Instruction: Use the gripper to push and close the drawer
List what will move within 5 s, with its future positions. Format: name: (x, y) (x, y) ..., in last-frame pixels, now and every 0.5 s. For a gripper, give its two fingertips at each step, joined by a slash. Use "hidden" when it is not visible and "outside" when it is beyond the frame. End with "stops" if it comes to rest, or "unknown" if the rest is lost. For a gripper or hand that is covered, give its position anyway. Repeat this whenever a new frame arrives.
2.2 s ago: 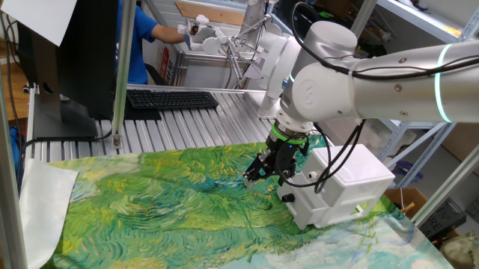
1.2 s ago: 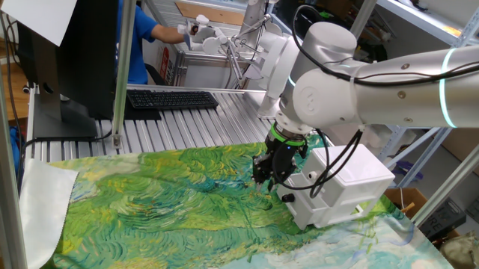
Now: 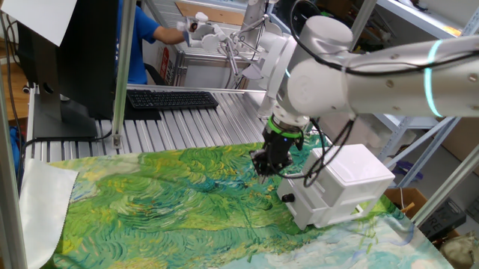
gripper: (259, 181)/(259, 181) (254, 174)/(254, 174) (257, 175)/(257, 175) (263, 174)/(263, 174) (267, 175)/(267, 175) stops

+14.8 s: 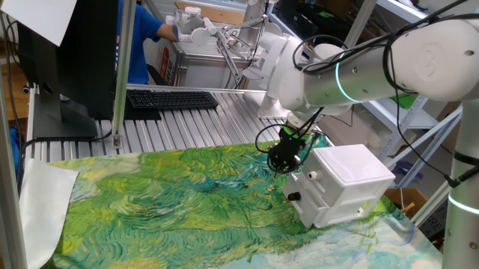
gripper: (276, 177)/(276, 177) (277, 177)/(277, 177) (281, 175)/(281, 175) (281, 175)/(281, 175) (284, 176)/(284, 176) (287, 182)/(287, 182) (290, 186)/(290, 186) (291, 186)/(291, 186) (295, 185)/(295, 185) stops

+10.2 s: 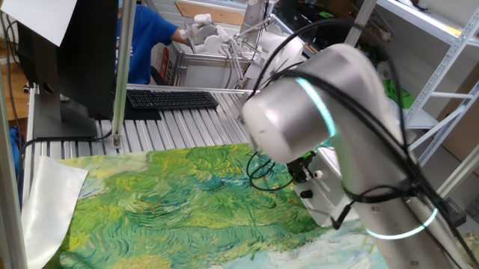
gripper: (297, 182)/(297, 182) (293, 182)/(293, 182) (293, 182)/(293, 182) (297, 190)/(297, 190) (299, 194)/(299, 194) stops

